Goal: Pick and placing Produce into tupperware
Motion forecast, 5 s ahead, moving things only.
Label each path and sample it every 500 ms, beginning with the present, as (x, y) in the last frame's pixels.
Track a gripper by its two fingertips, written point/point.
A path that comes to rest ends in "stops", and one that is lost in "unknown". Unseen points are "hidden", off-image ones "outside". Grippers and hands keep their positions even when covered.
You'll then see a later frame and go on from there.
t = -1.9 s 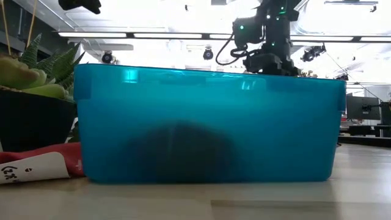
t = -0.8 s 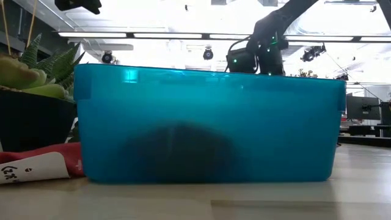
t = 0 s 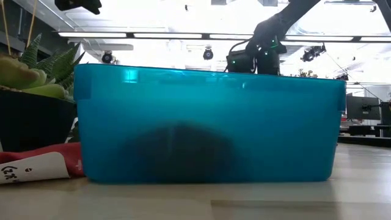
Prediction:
green plush vegetable: hidden hidden hidden hidden hidden hidden hidden hidden (192, 2) hidden (227, 46)
robot's left gripper: (99, 4)/outside (99, 4)/outside (98, 4)/outside (98, 4)/outside (98, 4)/outside (98, 4)/outside (99, 4)/outside (101, 2)/outside outside outside outside
robot's right gripper: (266, 132)/(272, 131) (261, 131)/(268, 132) (265, 137)/(272, 136) (266, 137)/(272, 137) (262, 133)/(269, 133) (225, 100)/(233, 105) (193, 49)/(201, 62) (177, 13)/(185, 35) outside/(192, 7) outside/(210, 1) (216, 27)/(225, 54)

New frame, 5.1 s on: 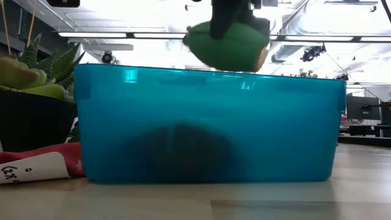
green plush vegetable: (227, 46) (232, 68) (242, 90) (239, 98) (251, 122) (263, 146) (271, 161) stops
dark rounded produce toy: (180, 153) (180, 153) (180, 153) (177, 153) (164, 153) (152, 153) (144, 153) stops
robot's right gripper: (216, 38)/(225, 62) (220, 58)/(230, 75) (233, 89)/(239, 102) (227, 85)/(234, 100) (227, 85)/(235, 102) (228, 84)/(236, 101) (235, 68)/(243, 98) (154, 14)/(167, 56) outside/(121, 12) outside/(171, 6) (208, 19)/(220, 23)

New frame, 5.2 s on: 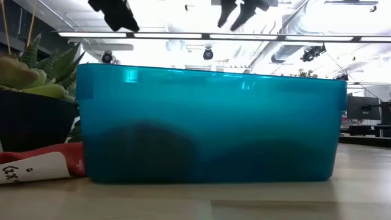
robot's left gripper: (138, 20)/(136, 16) (139, 35)/(135, 32) (140, 77)/(126, 75) (141, 99)/(123, 98) (146, 106)/(127, 106) (152, 106)/(134, 104) (149, 113)/(127, 109) (148, 125)/(125, 123) (148, 127)/(125, 125) (147, 127)/(127, 126) (145, 127)/(130, 126)
robot's right gripper: (218, 26)/(230, 29) (232, 35)/(242, 45) (234, 31)/(243, 43) (246, 33)/(255, 44) (251, 28)/(260, 40) stops

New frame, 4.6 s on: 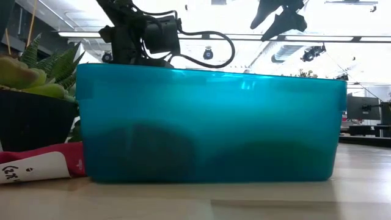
yellow plush pineapple: hidden hidden hidden hidden (183, 53) (178, 40) (169, 22) (158, 18) (137, 5) (116, 0) (95, 7)
robot's left gripper: (147, 127)/(128, 126) (145, 127)/(130, 126) (144, 126)/(130, 124) (169, 95)/(159, 90) (185, 63)/(177, 55) (185, 35)/(178, 22) (175, 20)/(167, 6) (166, 17)/(155, 3) outside outside (104, 6)/outside
robot's right gripper: (251, 29)/(261, 41) (251, 29)/(261, 41) (251, 29)/(261, 41) (253, 27)/(262, 38) (267, 19)/(276, 31) (267, 19)/(276, 31) (267, 19)/(276, 31) (267, 19)/(276, 31) (266, 19)/(276, 31) (265, 19)/(276, 32) (254, 26)/(265, 38)

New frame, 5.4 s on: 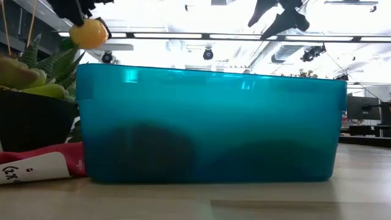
green plush vegetable: (271, 161) (271, 161) (271, 161) (271, 161) (271, 161) (271, 161) (271, 161) (271, 161) (283, 159) stops
yellow plush pineapple: (86, 35) (111, 13) (135, 2) (161, 18) (169, 52) (169, 66) (171, 67) (166, 125) (211, 120) stops
dark rounded produce toy: (144, 153) (144, 153) (144, 153) (144, 153) (144, 153) (144, 153) (144, 153) (144, 153) (138, 155) stops
robot's left gripper: (97, 35)/(83, 16) outside outside (174, 15)/outside (177, 52)/(174, 32) (175, 65)/(171, 42) (178, 65)/(173, 41) (178, 67)/(172, 36) (176, 66)/(168, 34) (156, 31)/(151, 8) (126, 15)/(124, 2)
robot's right gripper: (248, 27)/(260, 39) (247, 26)/(258, 38) (248, 22)/(257, 36) (256, 20)/(262, 34) (263, 20)/(267, 35) (263, 20)/(268, 35) (262, 20)/(267, 34) (262, 20)/(267, 35) (262, 20)/(267, 34) (264, 17)/(268, 33) (264, 15)/(268, 31)

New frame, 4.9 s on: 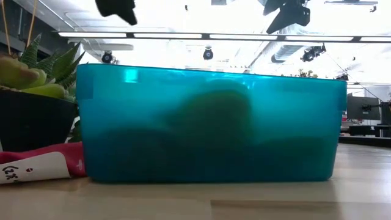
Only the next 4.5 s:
robot's left gripper: (136, 12)/outside (103, 19)/(105, 10) (64, 21)/(70, 17) (1, 13)/(13, 8) outside outside outside/(23, 98) (10, 104)/(32, 105) outside/(20, 124) outside/(21, 129)
robot's right gripper: (263, 16)/(267, 32) (265, 10)/(269, 28) (263, 8)/(266, 26) outside/(254, 16) (243, 3)/(247, 21) outside/(244, 13) outside/(245, 9) stops

